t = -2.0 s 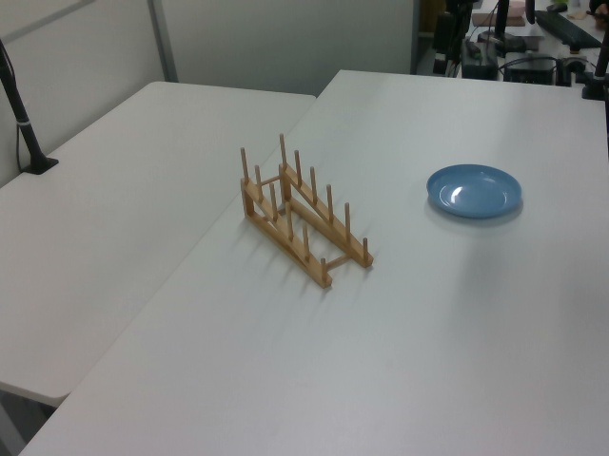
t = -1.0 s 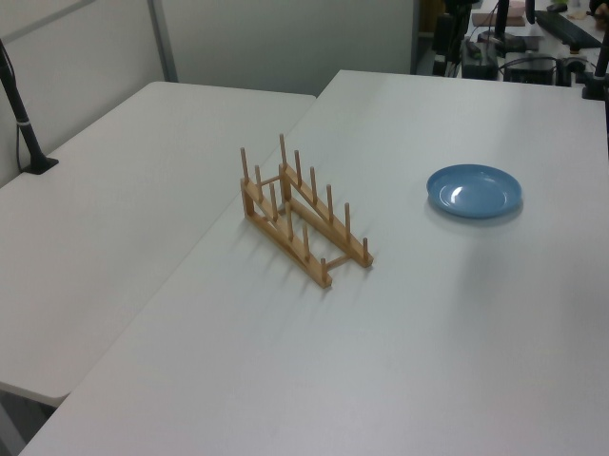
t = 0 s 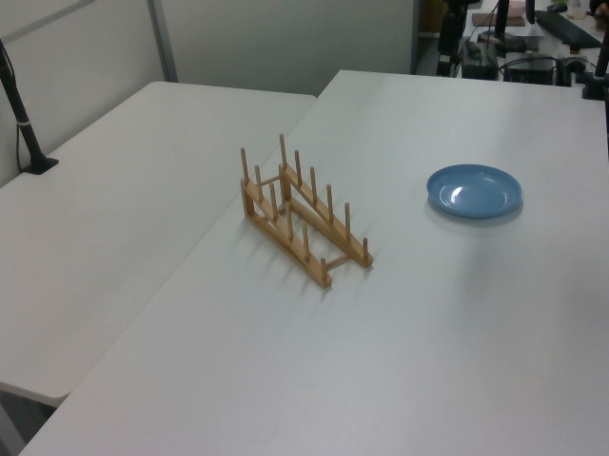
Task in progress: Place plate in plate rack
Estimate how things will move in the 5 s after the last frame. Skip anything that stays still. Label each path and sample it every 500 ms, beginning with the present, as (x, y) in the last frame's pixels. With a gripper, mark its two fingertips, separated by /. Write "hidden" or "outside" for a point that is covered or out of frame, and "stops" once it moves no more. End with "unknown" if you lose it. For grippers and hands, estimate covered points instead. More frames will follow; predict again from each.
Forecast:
blue plate: (474, 191) (474, 191) (474, 191) (474, 191) (474, 191) (460, 188) (447, 175) (421, 140) (379, 99) (347, 87) (337, 98)
gripper: (449, 62)/(442, 75) (458, 69)/(462, 87) (460, 100)/(460, 119) (460, 130)/(460, 150) (458, 157)/(458, 174) (458, 168)/(458, 172) (455, 158)/(455, 161) (435, 109)/(435, 110) (394, 60)/(393, 62) (357, 40)/(357, 43) (335, 44)/(335, 46)

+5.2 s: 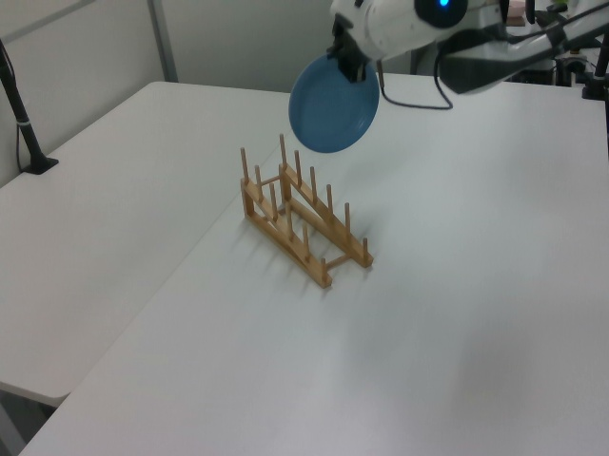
blue plate: (334, 103) (311, 100) (282, 102) (273, 109) (278, 126) (288, 143) (290, 142) (291, 131) (297, 121) (302, 121) (303, 132)
wooden plate rack: (304, 219) (304, 219) (304, 219) (304, 219) (305, 219) (311, 217) stops
gripper: (331, 52)/(332, 55) (309, 53)/(310, 56) (284, 51)/(285, 55) (279, 68)/(279, 71) (286, 74)/(286, 77) (292, 95)/(292, 98) (294, 97)/(294, 100) (292, 78)/(292, 81) (298, 71)/(298, 74) (300, 73)/(300, 76) (299, 83)/(300, 86)

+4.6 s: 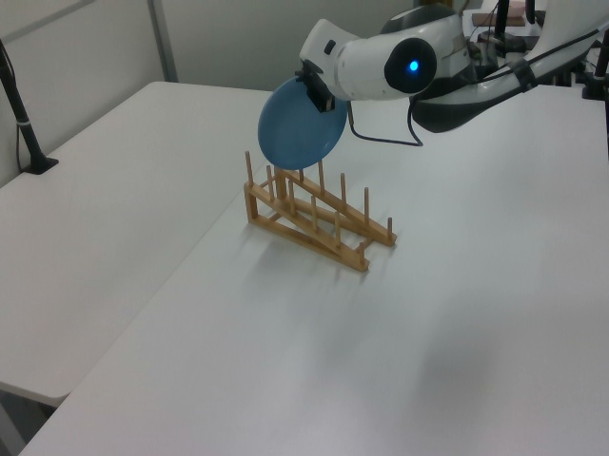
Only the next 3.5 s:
blue plate: (303, 123) (303, 136) (291, 160) stops
gripper: (300, 74)/(300, 77) (299, 88)/(300, 90) (297, 86)/(299, 108) (299, 72)/(298, 120) (327, 65)/(308, 103) (403, 65)/(371, 83) (449, 68)/(412, 80) (464, 50)/(437, 60)

